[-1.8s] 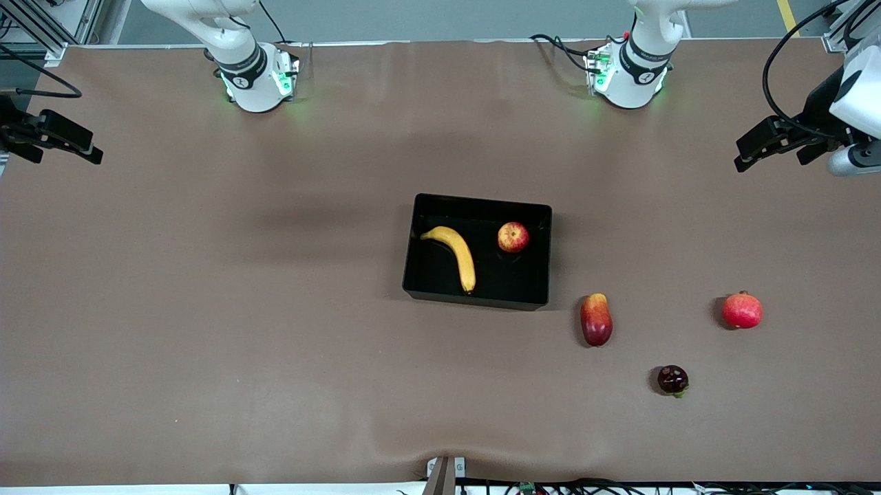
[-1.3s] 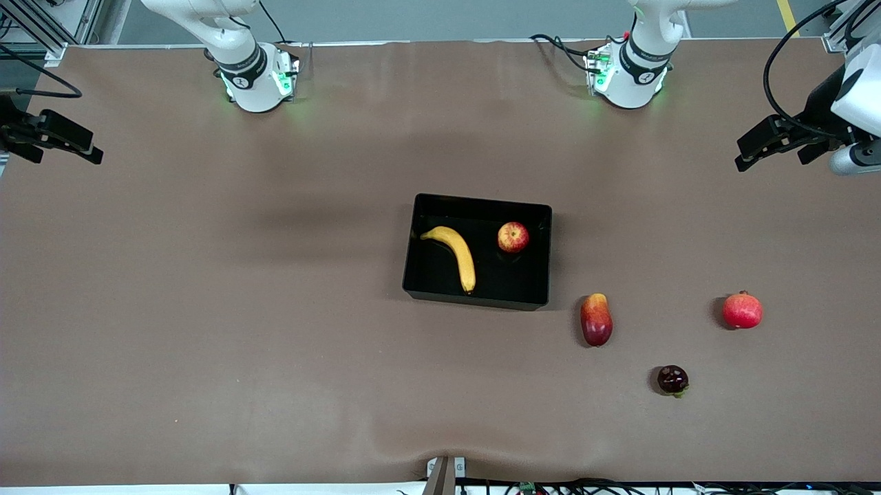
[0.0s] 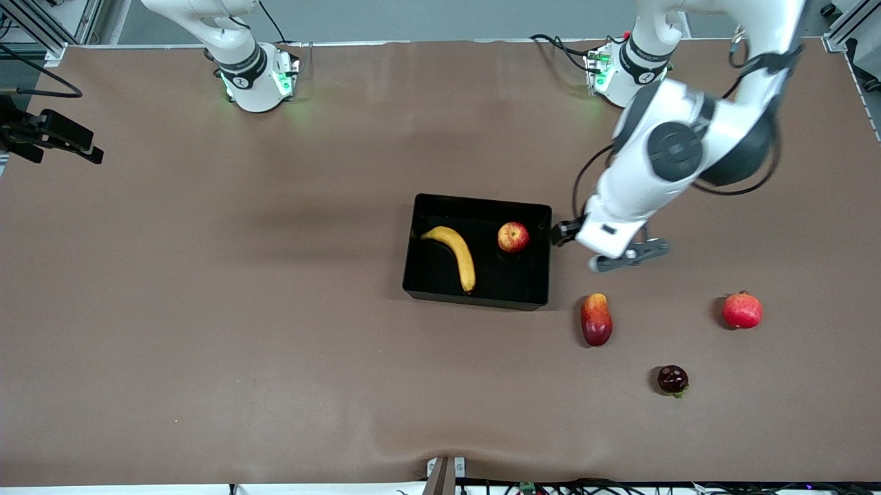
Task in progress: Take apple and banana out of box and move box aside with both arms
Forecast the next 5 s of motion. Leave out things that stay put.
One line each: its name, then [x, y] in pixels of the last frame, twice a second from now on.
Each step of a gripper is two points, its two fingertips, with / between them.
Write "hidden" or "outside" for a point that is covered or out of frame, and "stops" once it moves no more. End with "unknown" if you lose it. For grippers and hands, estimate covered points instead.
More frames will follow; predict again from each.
red-yellow apple: [513, 237] [513, 237] hidden hidden hidden hidden [643, 260] [679, 274] [686, 285] hidden hidden
robot's left gripper: [560, 243]/[602, 231] [510, 240]/[546, 226] [495, 244]/[529, 228] [496, 245]/[528, 231] [498, 248]/[523, 236] [527, 254]/[558, 239] [643, 269]/[676, 256] [670, 284]/[699, 272] [676, 293]/[703, 282] [671, 295]/[703, 284] [648, 273]/[688, 261]

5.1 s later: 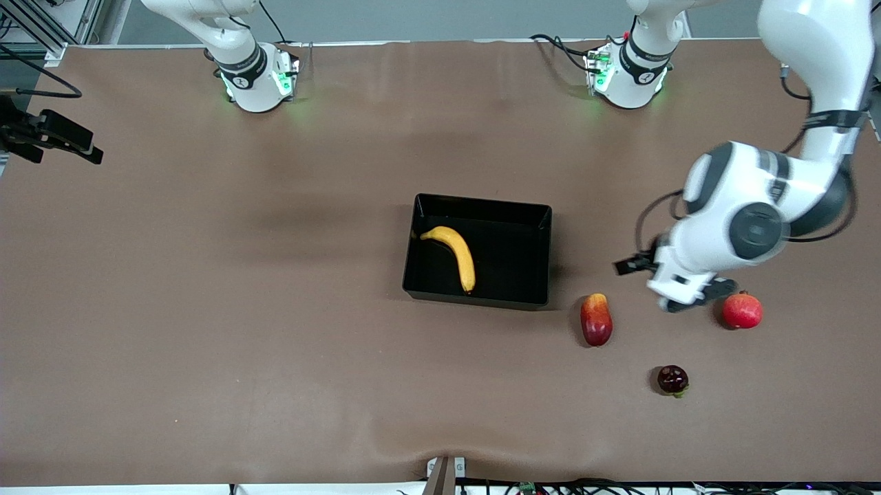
yellow banana: [454, 254] [454, 254] [454, 254] [454, 254] [454, 254] [454, 254] [454, 254] [453, 257] [455, 256] [500, 254] [572, 260]
robot's left gripper: [626, 268]/[666, 254] [513, 242]/[549, 224] [460, 246]/[493, 233] [445, 253]/[478, 242] [441, 257]/[474, 247] [441, 260]/[474, 249] [440, 257]/[473, 247] [445, 256]/[462, 250] [453, 256]/[466, 251] [492, 250]/[507, 243] [587, 259]/[602, 249]
robot's right gripper: [43, 158]/[99, 158] [43, 157]/[98, 158] [43, 157]/[98, 158] [44, 158]/[99, 159] [51, 162]/[106, 163] [68, 172]/[121, 171] [85, 180]/[137, 181] [113, 189]/[161, 194] [133, 199]/[180, 206] [158, 214]/[204, 220] [224, 241]/[268, 249]

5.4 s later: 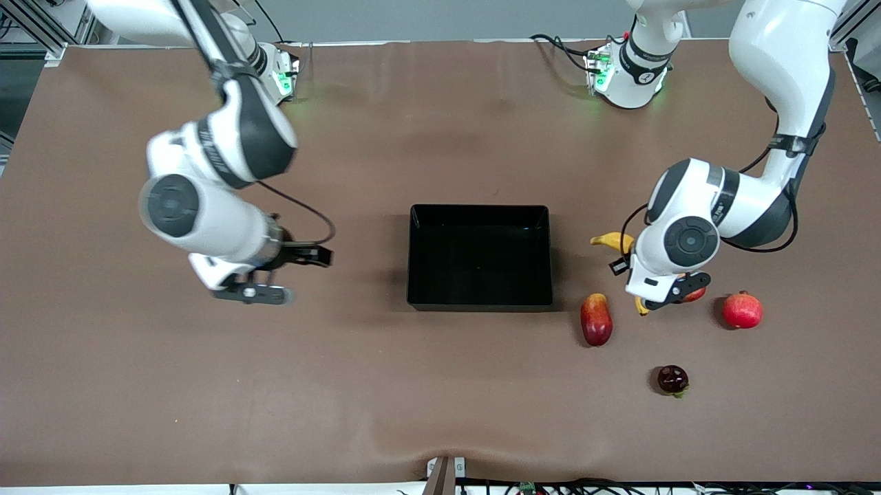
yellow banana: [629, 267] [633, 283] [635, 298] [638, 312] [639, 321] stops
black box: [480, 257] [480, 257] [480, 257] [480, 257] [480, 257] [479, 262] [417, 288] [327, 302] [271, 305] [228, 305] [185, 305]
robot's left gripper: [626, 262]/[641, 254] [633, 281]/[647, 275] [632, 295]/[646, 290] [636, 309]/[650, 304] [631, 321]/[660, 311] [655, 289]/[699, 274] [700, 249]/[752, 230] [777, 198]/[840, 184] [775, 176]/[842, 165] [772, 147]/[836, 139] [769, 141]/[833, 134]
robot's right gripper: [284, 259]/[326, 262] [382, 248]/[422, 245] [396, 250]/[434, 246] [394, 257]/[429, 256] [408, 259]/[421, 259] [410, 261]/[411, 261] [349, 281]/[350, 281] [259, 304]/[260, 304] [154, 298]/[156, 298] [102, 297]/[104, 297] [119, 297]/[121, 297]

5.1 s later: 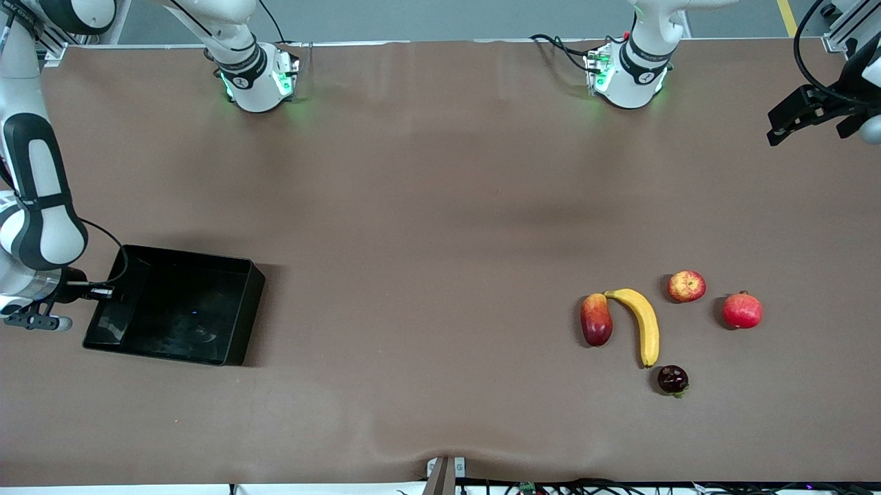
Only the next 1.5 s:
robot's left gripper: [770, 142]/[835, 135] [770, 152]/[834, 144] [771, 156]/[834, 149] [788, 156]/[851, 148]
robot's right gripper: [116, 298]/[123, 299] [64, 322]/[104, 320] [79, 298]/[126, 294] [86, 222]/[137, 220]

